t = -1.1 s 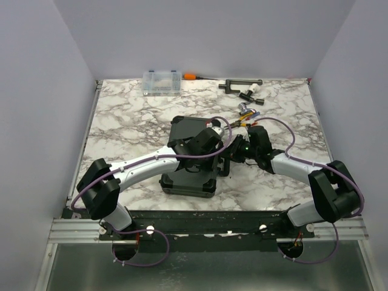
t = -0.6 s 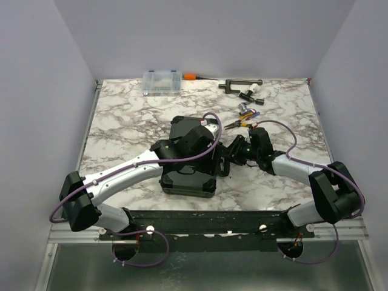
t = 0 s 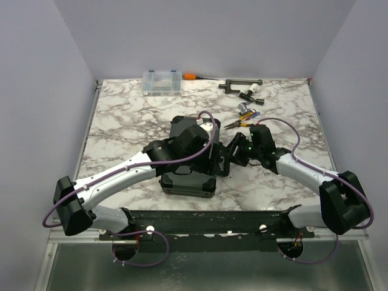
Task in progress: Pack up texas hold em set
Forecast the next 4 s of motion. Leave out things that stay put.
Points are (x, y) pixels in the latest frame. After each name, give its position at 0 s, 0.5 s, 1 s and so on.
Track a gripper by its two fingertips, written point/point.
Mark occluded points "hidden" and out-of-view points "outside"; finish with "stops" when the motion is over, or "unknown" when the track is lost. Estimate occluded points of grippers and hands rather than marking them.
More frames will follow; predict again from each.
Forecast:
robot's left gripper: (206, 165)/(219, 169) (203, 164)/(216, 168) (196, 167)/(209, 172) (195, 167)/(207, 171) (192, 167)/(205, 171) (184, 166)/(199, 171) (160, 156)/(182, 163) (126, 153)/(150, 158) (121, 156)/(143, 160)
robot's right gripper: (219, 154)/(227, 159) (227, 155)/(227, 155) (223, 160)/(223, 160) (222, 162)/(222, 162) (218, 163)/(218, 163) (224, 155)/(226, 156) (227, 132)/(245, 137) (240, 125)/(257, 127) (256, 133)/(273, 134)

